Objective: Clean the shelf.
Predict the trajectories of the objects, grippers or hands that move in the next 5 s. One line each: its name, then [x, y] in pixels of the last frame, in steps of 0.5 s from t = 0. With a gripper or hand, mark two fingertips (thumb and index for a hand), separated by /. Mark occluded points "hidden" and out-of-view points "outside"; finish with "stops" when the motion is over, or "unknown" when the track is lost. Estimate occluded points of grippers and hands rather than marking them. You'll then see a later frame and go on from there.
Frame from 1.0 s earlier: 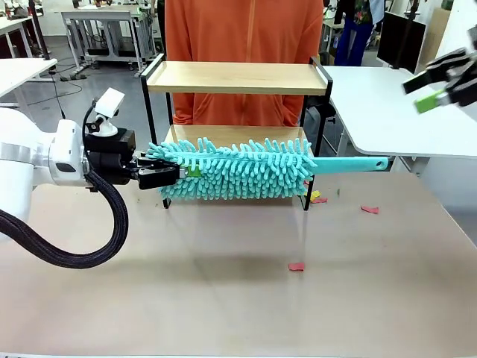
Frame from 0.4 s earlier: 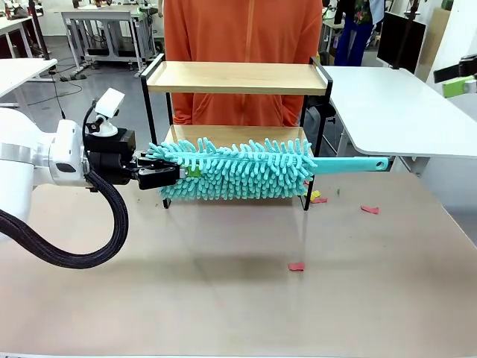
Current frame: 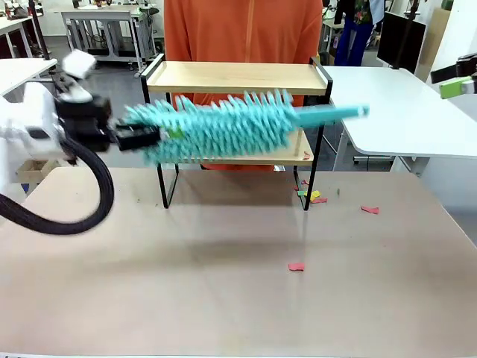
turquoise microfiber duster: [230, 129] [134, 32] [63, 37] [42, 63] [48, 99] [55, 117] stops
human hand: outside outside outside outside outside outside outside [72, 81]/[93, 106] [91, 95]/[104, 110] stops
robot's left gripper: [188, 135]/[188, 131] [102, 36]/[100, 35] [32, 37]/[26, 37] [20, 64]/[12, 64] [41, 109]/[33, 109] [47, 121]/[40, 121] [47, 122]/[40, 122] [47, 122]/[40, 122] [57, 122]/[26, 122] [44, 110]/[16, 114] outside

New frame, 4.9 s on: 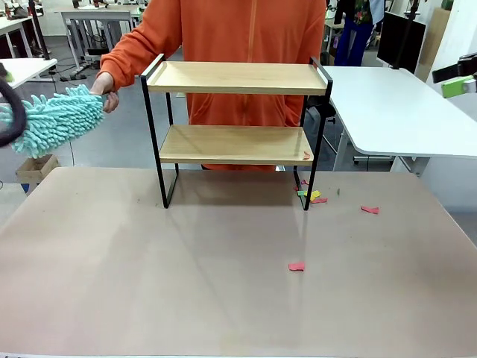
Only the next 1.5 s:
turquoise microfiber duster: [56, 119] [65, 118] [66, 121] [57, 139]
human hand: [93, 95]/[105, 110] [99, 94]/[112, 111] [100, 98]/[110, 112] [88, 109]/[90, 113]
robot's left gripper: [10, 75]/outside outside outside outside

